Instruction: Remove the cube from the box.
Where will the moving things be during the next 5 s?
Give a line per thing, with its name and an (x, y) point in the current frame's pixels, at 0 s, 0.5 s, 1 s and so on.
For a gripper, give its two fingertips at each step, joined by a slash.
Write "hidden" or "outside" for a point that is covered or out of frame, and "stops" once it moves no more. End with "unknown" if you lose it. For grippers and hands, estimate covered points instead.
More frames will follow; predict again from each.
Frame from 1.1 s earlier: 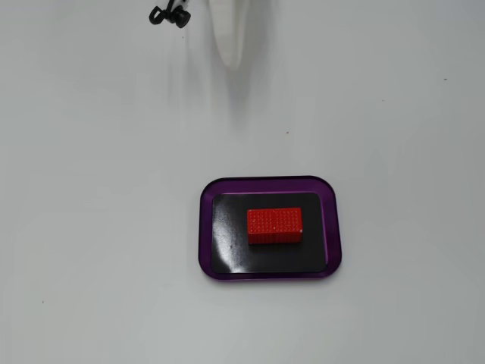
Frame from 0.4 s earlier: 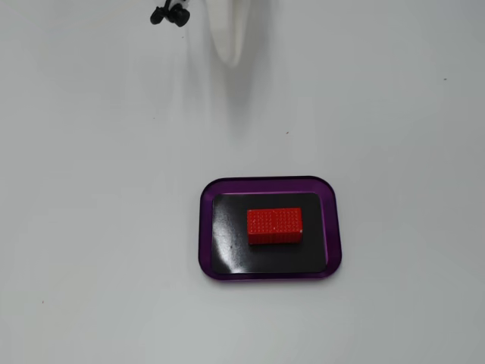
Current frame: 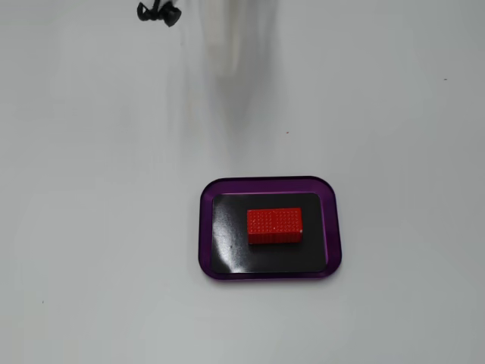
red block: (274, 226) (274, 226) (274, 226) (274, 226) (274, 226) (274, 226) (273, 214) (272, 199) (271, 184) (276, 136) (279, 99)
white robot gripper: (222, 74)/(230, 74) (273, 202)/(269, 172) (289, 239)/(282, 202) (288, 245)/(281, 207) (286, 248)/(280, 210) (283, 251)/(278, 213) (282, 237)/(278, 204) (281, 220)/(278, 192) (280, 202)/(277, 180) (287, 150)/(283, 133) (290, 109)/(286, 96)

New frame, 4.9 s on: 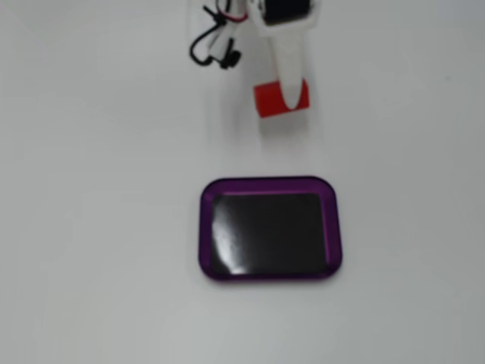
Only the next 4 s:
red block: (281, 98) (273, 103) (264, 107) (271, 139) (278, 159) stops
white robot gripper: (292, 108)/(288, 95) (283, 113)/(279, 99) (273, 118)/(271, 104) (271, 121)/(268, 107) (242, 78)/(241, 70) (203, 23)/(206, 24) (207, 38)/(212, 41) (210, 53)/(217, 57) (212, 62)/(220, 67)

